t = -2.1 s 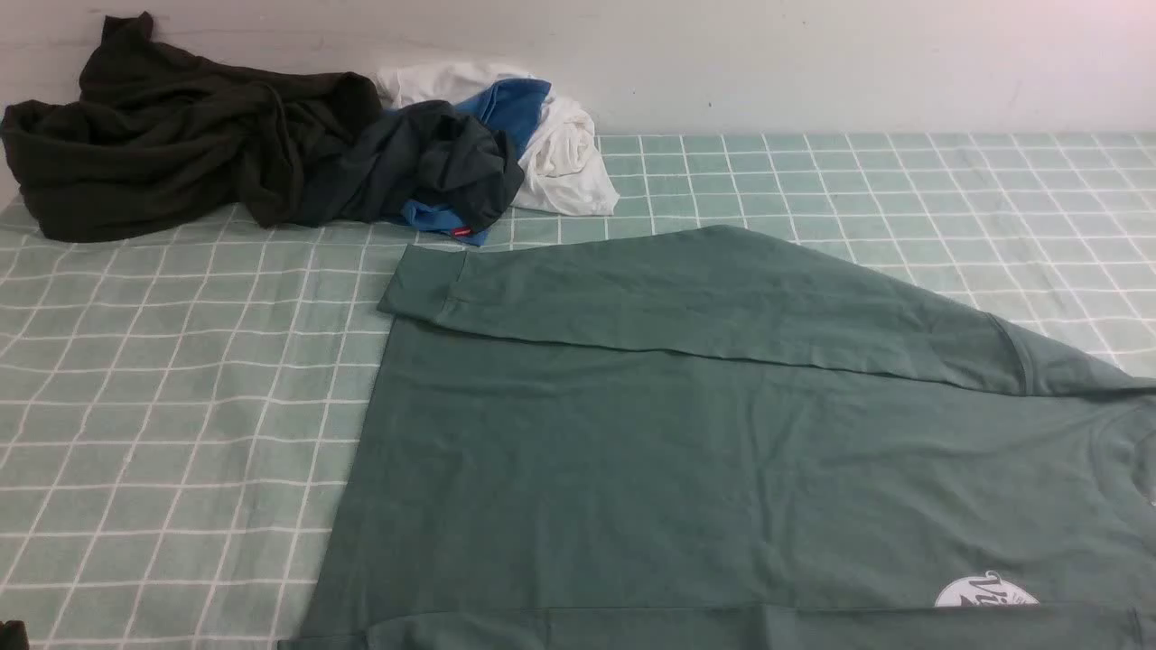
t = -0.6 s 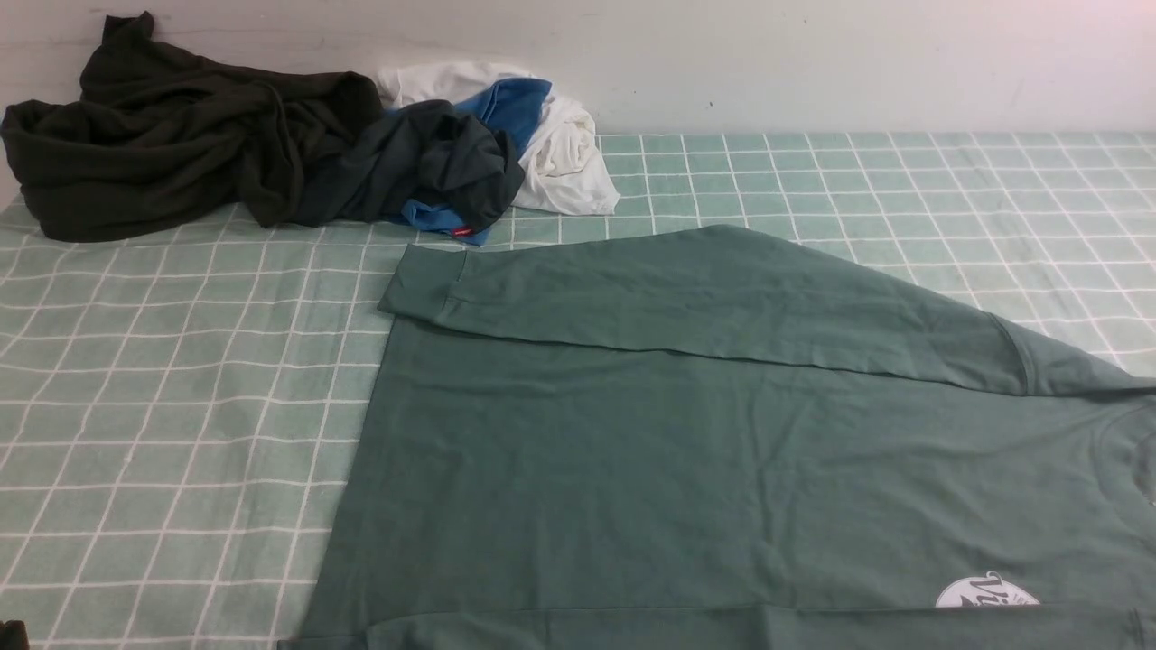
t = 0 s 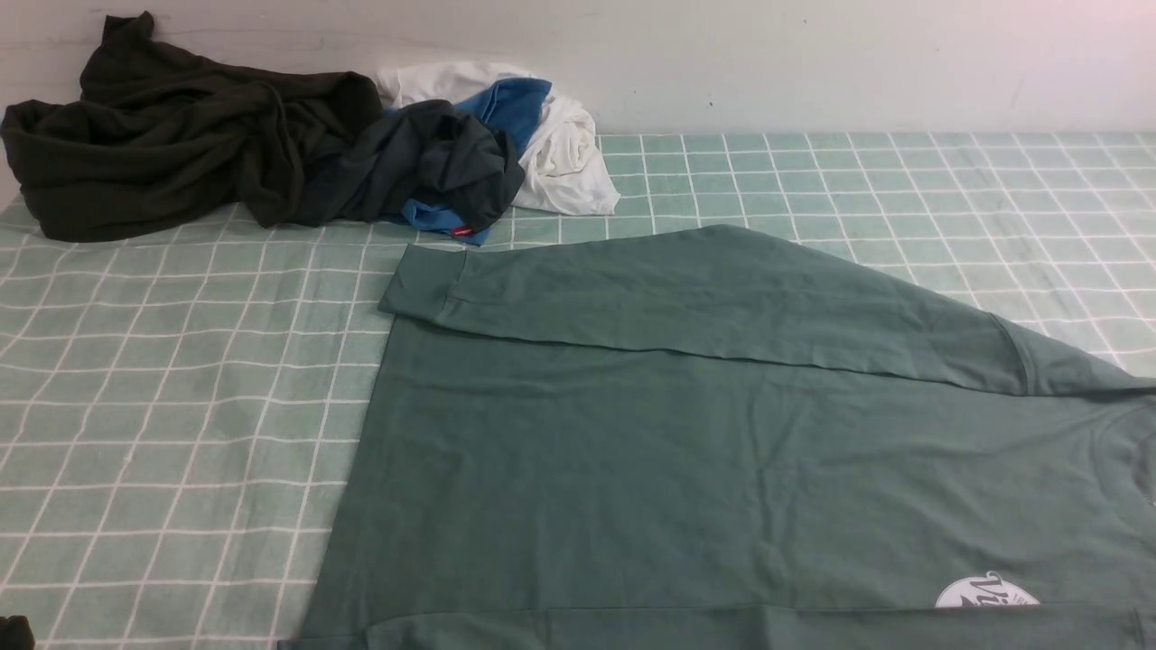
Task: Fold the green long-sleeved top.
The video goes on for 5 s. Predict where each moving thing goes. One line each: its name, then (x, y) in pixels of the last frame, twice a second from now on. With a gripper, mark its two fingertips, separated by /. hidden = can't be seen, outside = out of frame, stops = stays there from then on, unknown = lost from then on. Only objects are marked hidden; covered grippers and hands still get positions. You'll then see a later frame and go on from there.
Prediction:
robot's left gripper: (19, 637)/(19, 637) (43, 569)/(43, 569) (35, 516)/(35, 516) (160, 495)/(160, 495) (365, 604)/(389, 647) (387, 625)/outside (431, 531)/(432, 532) (472, 360)/(473, 361) (470, 371)/(481, 384) (373, 256)/(424, 272) (393, 288)/(437, 290)
robot's right gripper: outside outside outside outside (1060, 612)/(1060, 612) (1049, 591)/(1049, 591) (1048, 591)/(1048, 591) (1069, 583)/(1069, 583) (1096, 546)/(1096, 546) (1070, 533)/(1070, 533) (1047, 506)/(1047, 506)

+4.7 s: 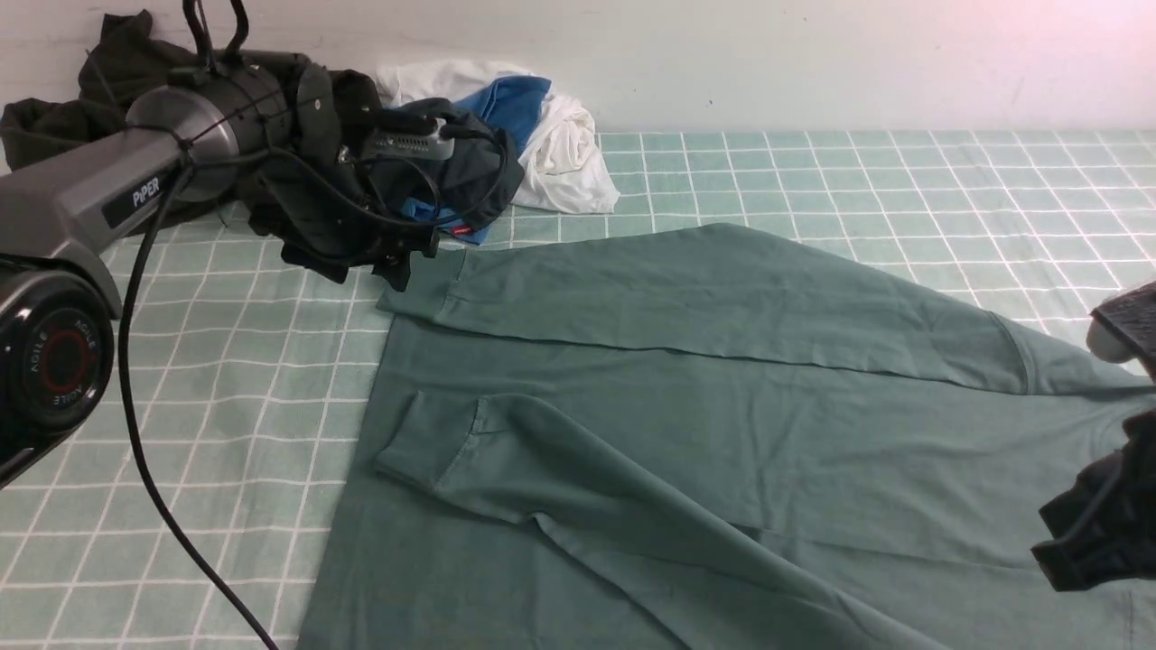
green long-sleeved top: (732, 469) (732, 469) (732, 469) (732, 477) (732, 483) (732, 487) (732, 487) (732, 487) (718, 494) (695, 505) (690, 507)
robot's left gripper: (358, 270)/(408, 279) (402, 289)/(433, 290) (427, 260)/(428, 261) (391, 270)/(393, 270) (356, 556)/(358, 557) (361, 613)/(392, 643) outside outside outside outside outside
robot's right gripper: (1062, 526)/(1062, 526) (1043, 509)/(1043, 509) (1036, 490)/(1036, 490) (1034, 461)/(1034, 461) (967, 510)/(967, 510) (1019, 641)/(1022, 639) (1035, 640)/(1040, 635) (1036, 641)/(1040, 635) (1039, 640)/(1043, 634) outside outside

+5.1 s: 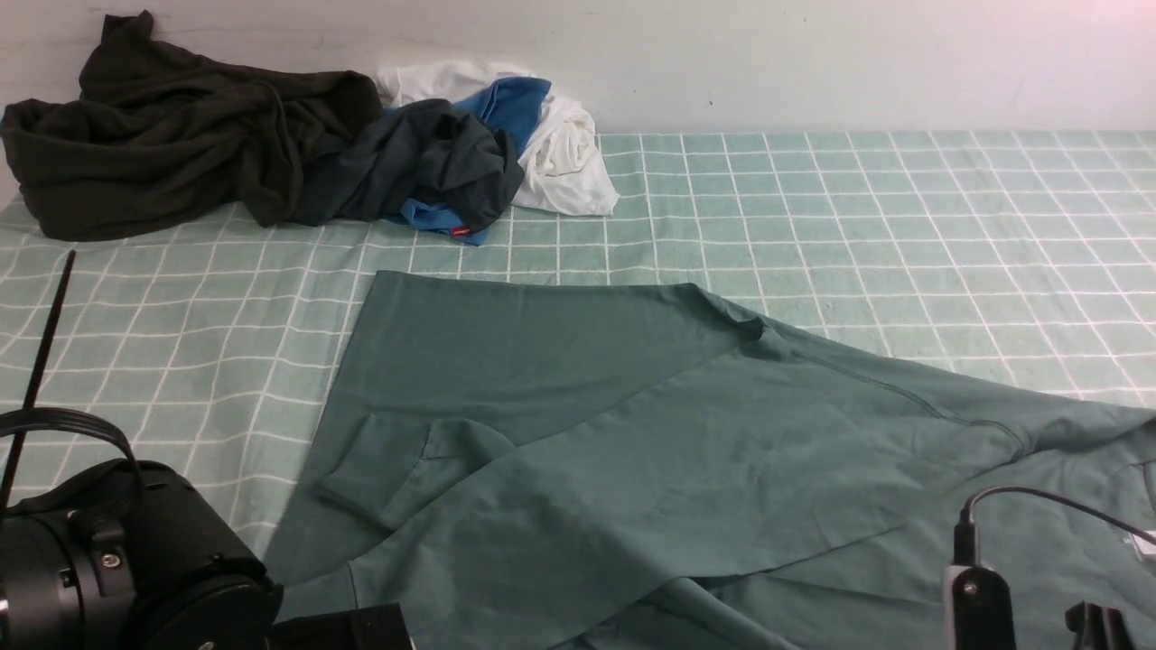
green long-sleeved top: (690, 507) (690, 507) (684, 452) (677, 393) (681, 381) (694, 387) (697, 388) (697, 388) (697, 388) (701, 387) (717, 383)
robot's left gripper: outside outside (276, 449)/(276, 450) (345, 235)/(346, 236) (365, 250)/(368, 254) (347, 229)/(387, 253) (387, 347)/(388, 347) (364, 440)/(364, 440) (368, 441)/(368, 441) (368, 442)/(368, 442) (366, 429)/(366, 429)
robot's right gripper: outside outside (1033, 461)/(1033, 457) (922, 292)/(923, 289) (885, 281)/(889, 277) (808, 295)/(844, 279) (818, 296)/(857, 285) (1069, 290)/(1124, 284) (1147, 454)/outside (1135, 452)/outside outside

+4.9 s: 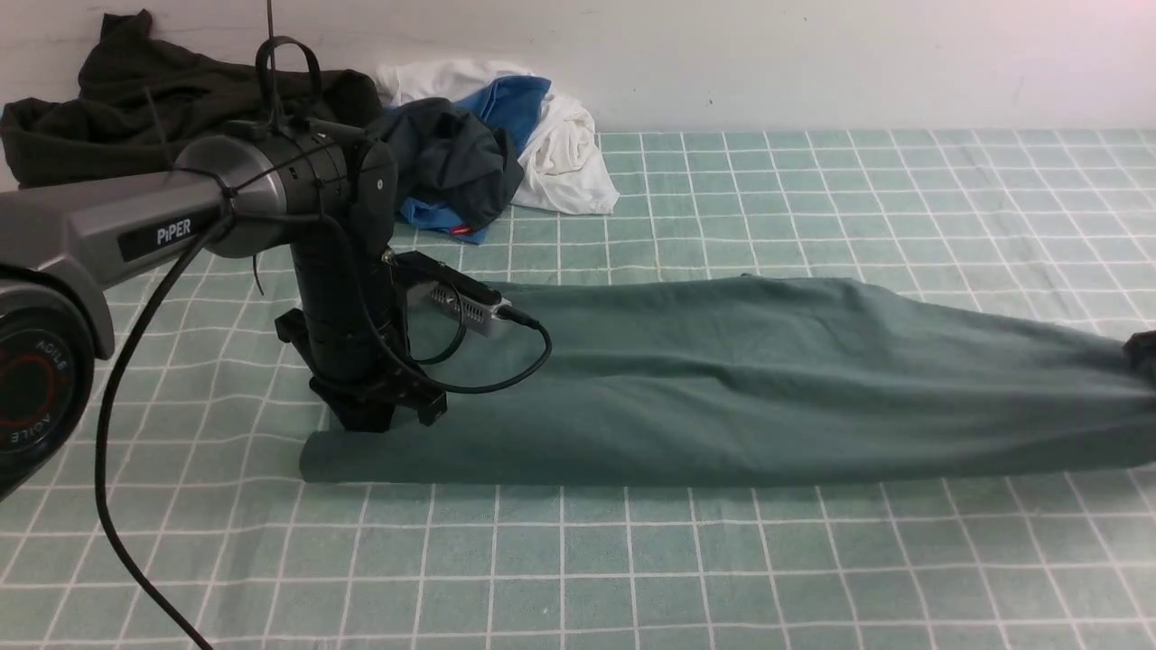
green long-sleeved top: (715, 385) (722, 377) (614, 368) (562, 389) (557, 392) (552, 394) stops
robot's left gripper: (367, 440)/(367, 440) (333, 316)/(333, 316) (122, 120)/(122, 120) outside outside outside outside stops
robot's right gripper: outside outside (638, 154)/(641, 152) (383, 330)/(396, 324) (505, 337)/(551, 308) (438, 398)/(480, 361) (506, 243)/(548, 208) (805, 253)/(808, 251) (940, 342)/(941, 342) (990, 355)/(990, 355) outside

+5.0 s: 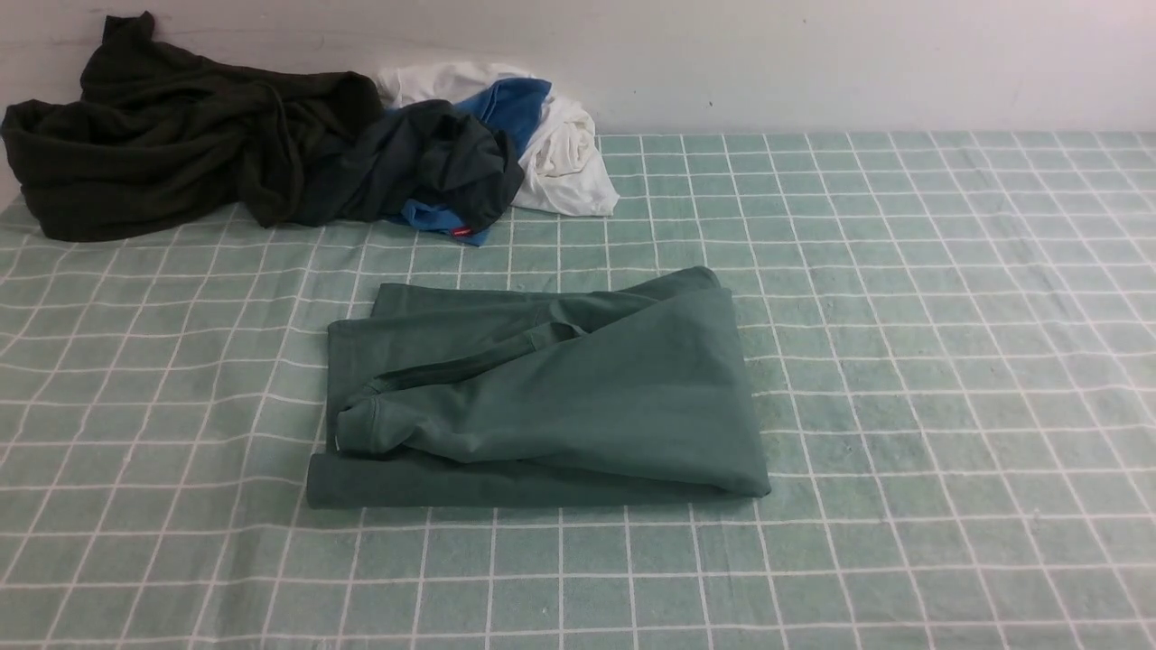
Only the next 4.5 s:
robot's left gripper: outside outside outside outside (8, 561)/(8, 561) (41, 641)/(41, 641) stops

